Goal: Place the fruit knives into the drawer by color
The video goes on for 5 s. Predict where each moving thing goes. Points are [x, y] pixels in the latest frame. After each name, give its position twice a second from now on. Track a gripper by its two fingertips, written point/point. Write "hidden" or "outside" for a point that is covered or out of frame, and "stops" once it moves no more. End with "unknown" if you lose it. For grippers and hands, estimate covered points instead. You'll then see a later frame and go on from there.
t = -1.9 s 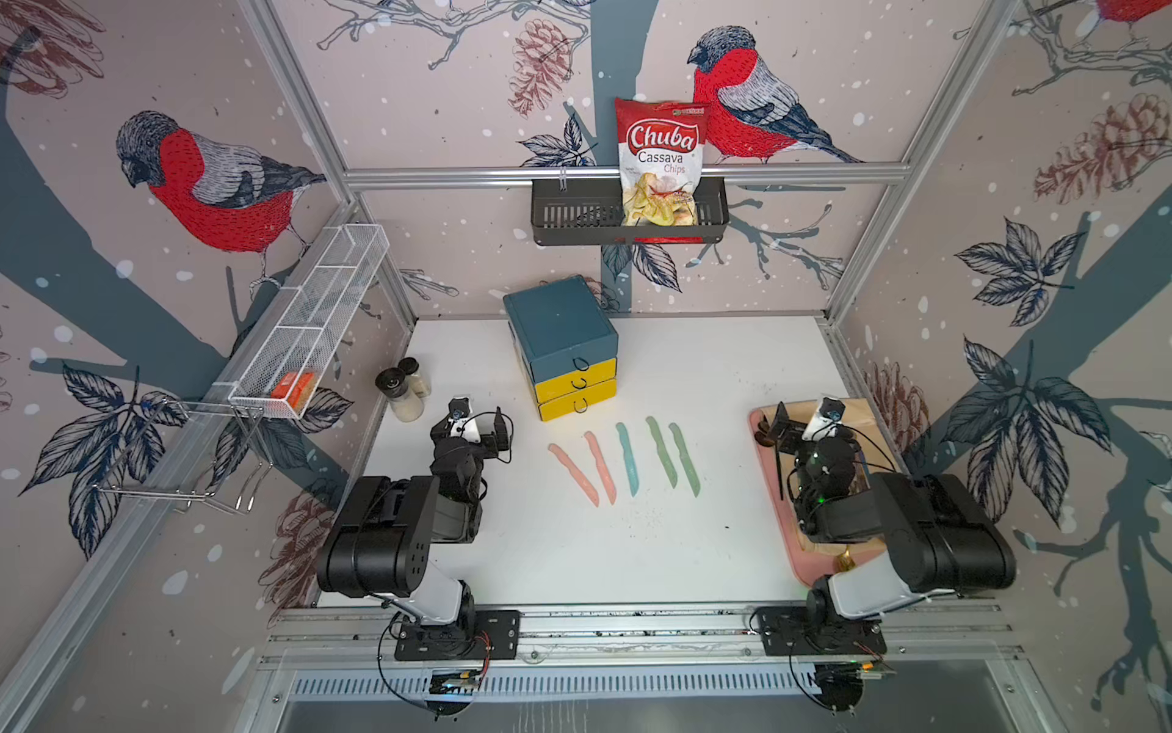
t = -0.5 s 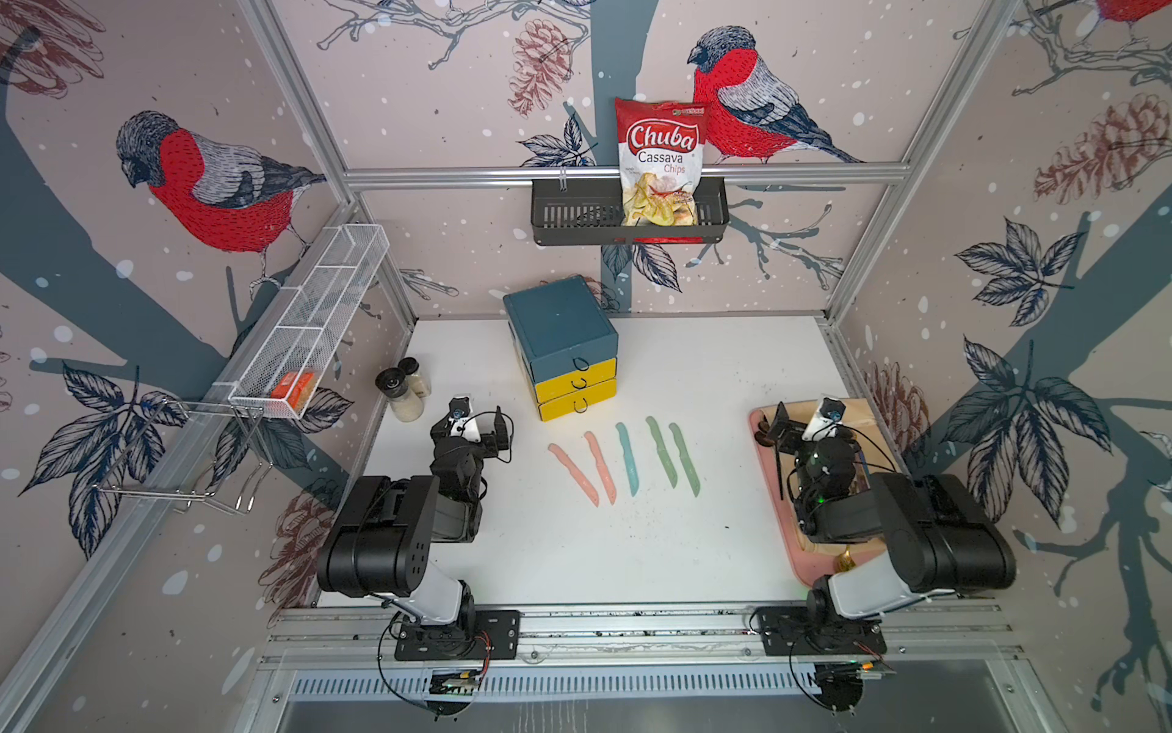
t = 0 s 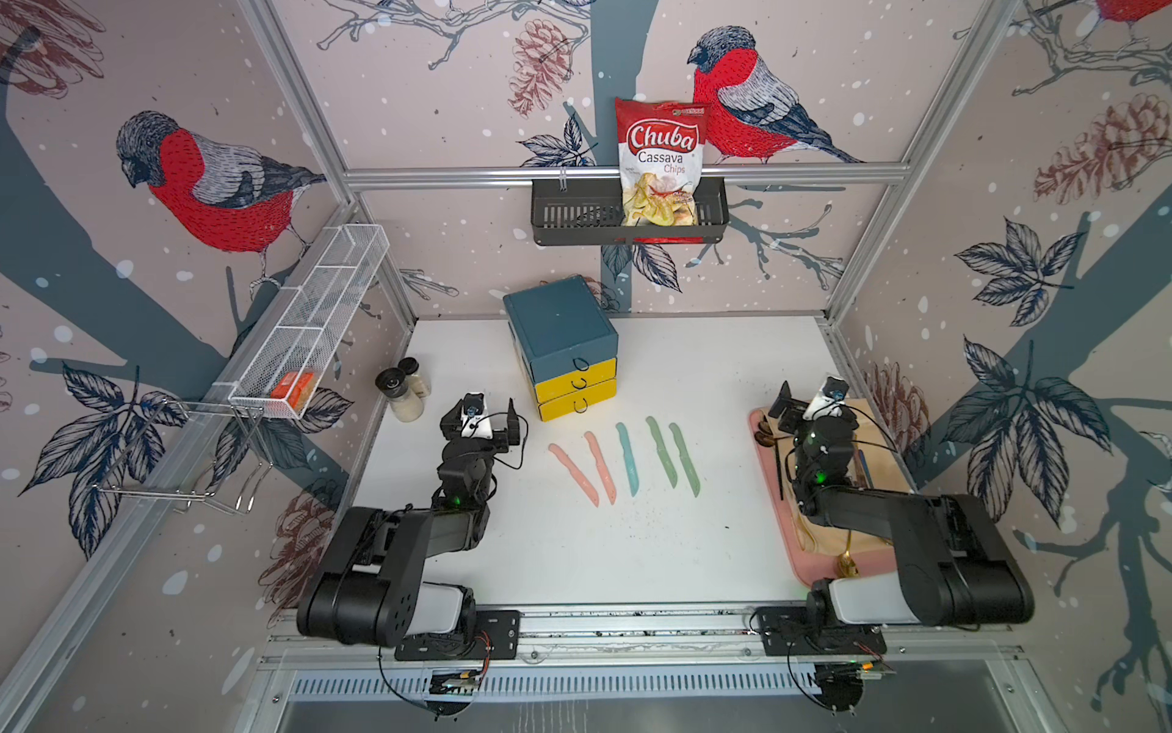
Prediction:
teal drawer: [566, 335] [566, 335] [566, 335] [566, 335] [566, 335] [566, 335] [572, 346] [576, 365] stops
robot's left gripper: [463, 401]/[510, 401] [472, 342]/[522, 334] [491, 336]/[530, 318] [519, 358]/[541, 341] [522, 354]/[544, 337] [523, 354]/[545, 336] [525, 352]/[546, 334] [525, 350]/[546, 331] [524, 350]/[545, 331] [520, 350]/[544, 331] [530, 351]/[562, 338]
robot's right gripper: [785, 384]/[831, 397] [702, 329]/[753, 341] [625, 366]/[631, 395] [595, 354]/[587, 379] [586, 355]/[583, 370] [579, 366]/[578, 369] [585, 374]/[585, 375] [590, 405]/[589, 406] [605, 389]/[596, 416] [637, 376]/[646, 397] [672, 430]/[698, 434]

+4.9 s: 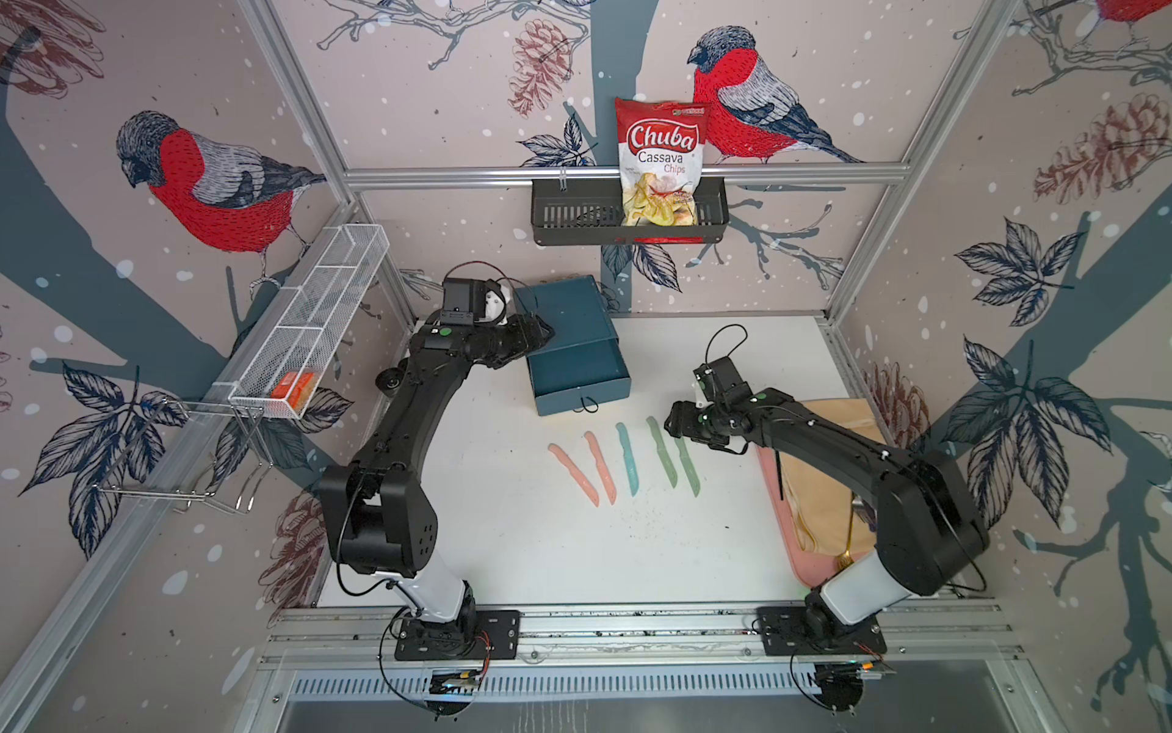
green fruit knife: [685, 458] [685, 458] [685, 458] [685, 458] [691, 459] [694, 460] [694, 460] [694, 459] [698, 442] [691, 415] [643, 390]
robot's left gripper: [524, 347]/[553, 332] [546, 386]/[582, 382] [557, 428]/[592, 423] [559, 428]/[594, 422] [559, 434]/[593, 428] [560, 434]/[594, 428] [561, 436]/[595, 429] [562, 435]/[596, 427] [564, 428]/[598, 421] [564, 394]/[600, 388] [545, 351]/[582, 343]
robot's right gripper: [665, 426]/[692, 432] [683, 437]/[704, 436] [678, 448]/[694, 446] [672, 448]/[688, 446] [683, 459]/[699, 458] [683, 456]/[697, 455] [687, 461]/[694, 460] [687, 458]/[695, 457] [691, 434]/[698, 434] [686, 403]/[694, 404] [638, 371]/[643, 378]

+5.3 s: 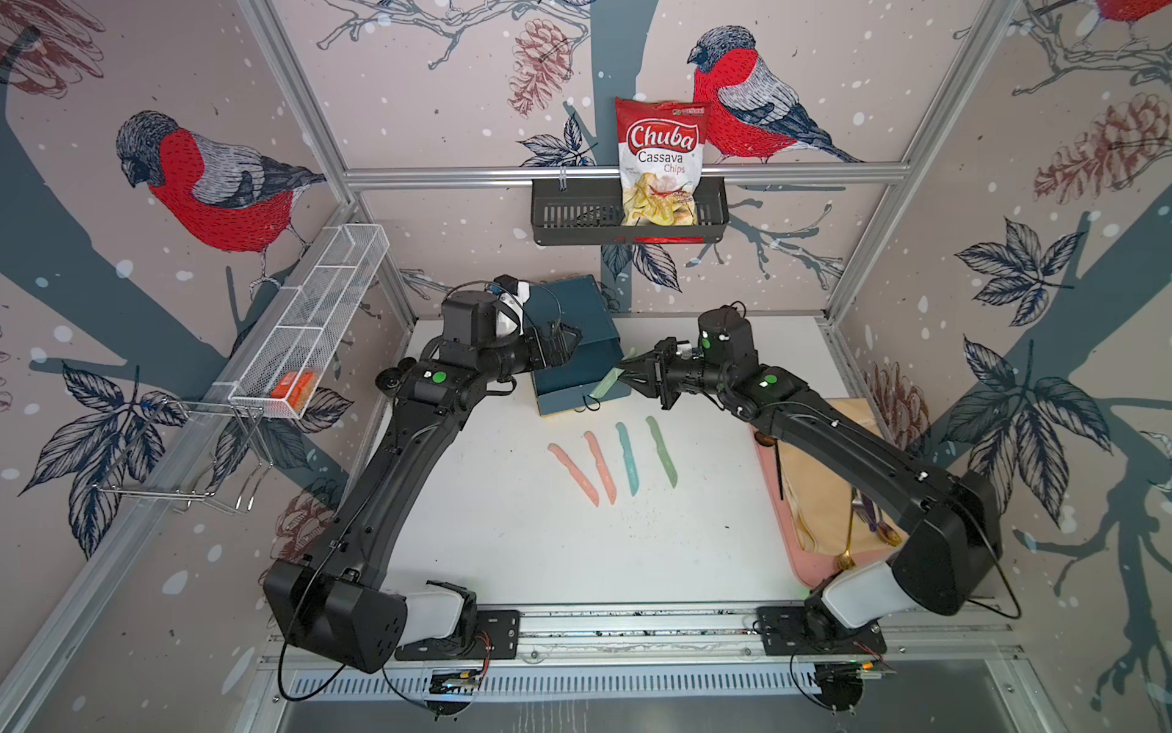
green fruit knife: [613, 377] [592, 351] [588, 364] [580, 379] stops
green fruit knife: [661, 451] [661, 451] [661, 451] [661, 451] [661, 451] [661, 451] [661, 451] [667, 449] [675, 453] [684, 450] [686, 434]
robot's left gripper: [542, 342]/[580, 334] [543, 341]/[581, 332] [531, 337]/[570, 327] [530, 338]/[569, 330] [538, 381]/[575, 374] [557, 415]/[593, 410] [557, 412]/[593, 406] [558, 412]/[594, 406] [560, 409]/[596, 403] [560, 407]/[596, 401] [562, 394]/[598, 390]
robot's right gripper: [616, 364]/[617, 373] [586, 344]/[585, 353] [587, 348]/[587, 368] [592, 325]/[591, 348] [633, 365]/[648, 381] [654, 435]/[677, 437] [655, 443]/[672, 442] [660, 442]/[672, 441] [668, 446]/[675, 445] [677, 439]/[684, 439] [683, 421]/[689, 421]

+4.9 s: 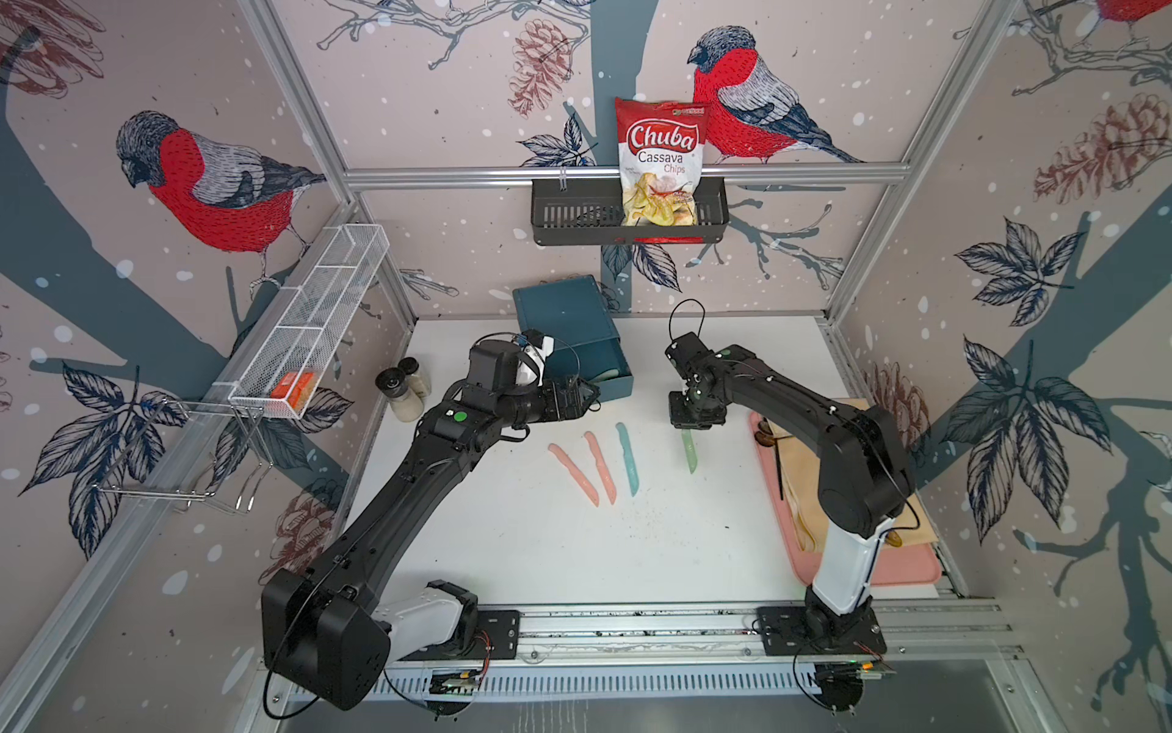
green fruit knife: [687, 438] [685, 418] [661, 387] [619, 377] [599, 362] [593, 357] [582, 374] [582, 374] [582, 374] [579, 361] [577, 354]
robot's left gripper: [562, 396]/[598, 391] [563, 379]/[600, 375] [547, 355]/[585, 351] [544, 341]/[583, 337] [545, 330]/[584, 327] [540, 326]/[578, 323] [537, 326]/[575, 321] [542, 318]/[550, 317] [549, 329]/[550, 329] stops
robot's right gripper: [681, 425]/[688, 426] [681, 400]/[688, 401] [657, 367]/[664, 370] [619, 359]/[622, 366] [594, 353]/[595, 361] [594, 331]/[594, 349] [594, 324]/[594, 339] [612, 386]/[613, 387] [614, 403]/[614, 404] [605, 385]/[605, 385] [597, 368]/[597, 368]

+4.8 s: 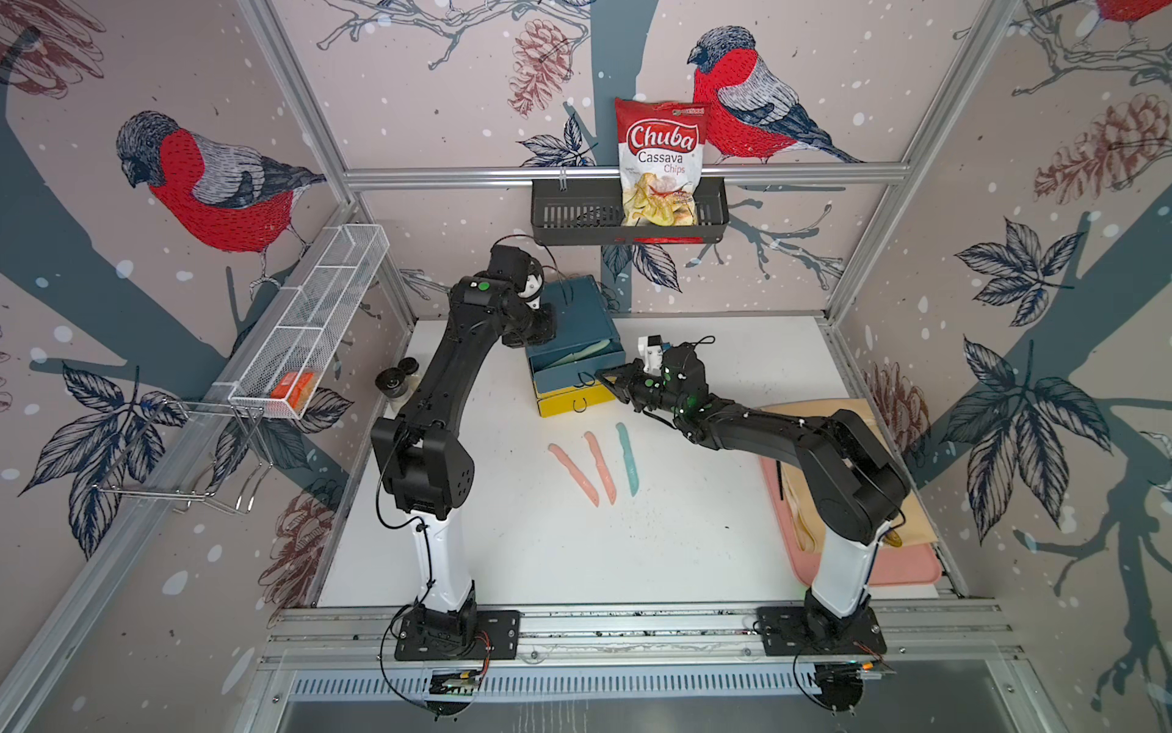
teal drawer: [573, 348] [572, 342] [570, 335] [569, 334] [569, 334] [568, 332] stops
yellow drawer: [569, 361] [569, 361] [569, 361] [569, 361] [569, 361] [569, 362] [567, 363] [567, 368] [573, 382] stops
robot's left gripper: [551, 336]/[552, 336] [552, 338]/[553, 338] [553, 338]/[555, 338] [555, 337]/[556, 337] [556, 335]/[557, 335] [559, 333]/[560, 333] [562, 327]/[563, 327] [567, 324]/[568, 324] [568, 324]/[568, 324] [568, 324]/[572, 324] [555, 338]/[588, 335]
robot's right gripper: [597, 373]/[597, 373] [593, 360]/[594, 360] [595, 380]/[598, 399] [585, 379]/[585, 394] [584, 382]/[584, 395] [574, 373]/[574, 384] [570, 369]/[570, 372] [579, 386]/[579, 388] [584, 409]/[584, 411] [597, 391]/[597, 410] [615, 405]/[625, 417]

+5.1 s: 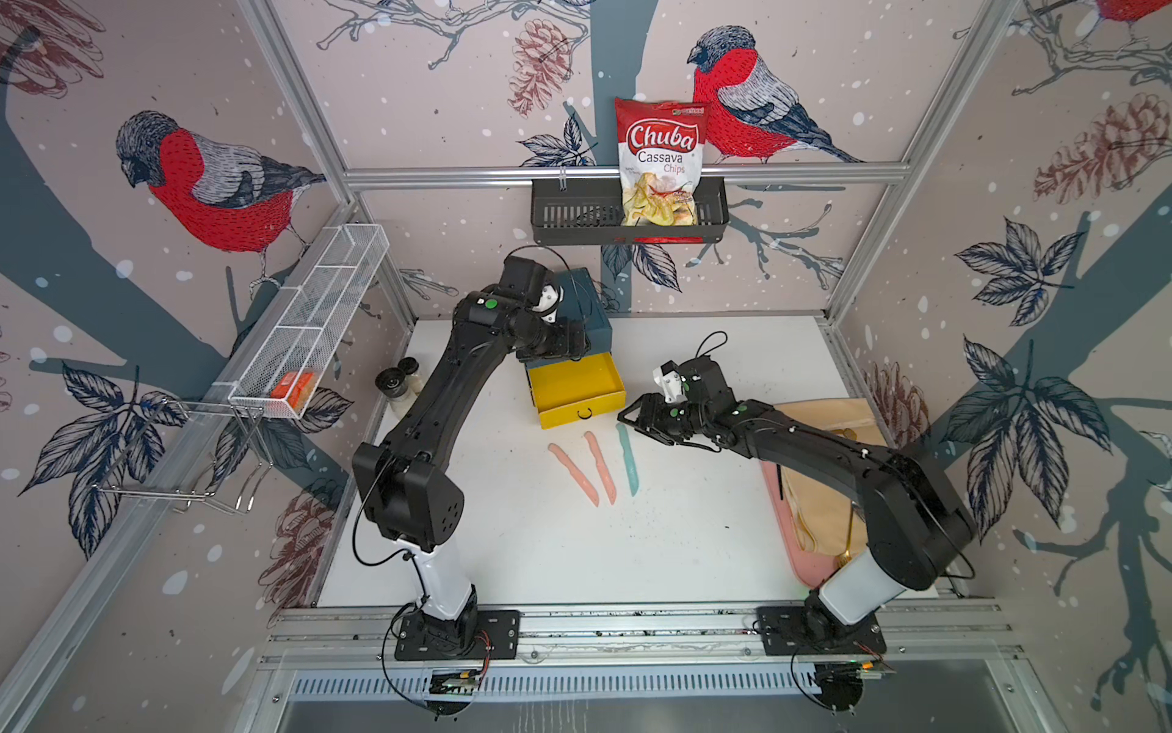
light blue fruit knife: [628, 458] [628, 458] [630, 458] [643, 466] [655, 474] [659, 476] [661, 472] [651, 444] [633, 408] [602, 383] [577, 361]
robot's left gripper: [552, 351]/[589, 347] [547, 398]/[586, 392] [549, 393]/[587, 387] [551, 393]/[589, 387] [555, 405]/[591, 399] [569, 450]/[602, 446] [571, 455]/[604, 450] [571, 428]/[607, 427] [560, 380]/[600, 379] [549, 343]/[590, 341] [543, 334]/[582, 332]
robot's right gripper: [619, 417]/[634, 427] [623, 445]/[644, 446] [622, 455]/[637, 453] [636, 461]/[643, 459] [648, 471]/[661, 469] [654, 473]/[661, 471] [655, 470]/[663, 469] [658, 440]/[665, 440] [635, 399]/[642, 401] [591, 384]/[593, 392] [573, 356]/[573, 365]

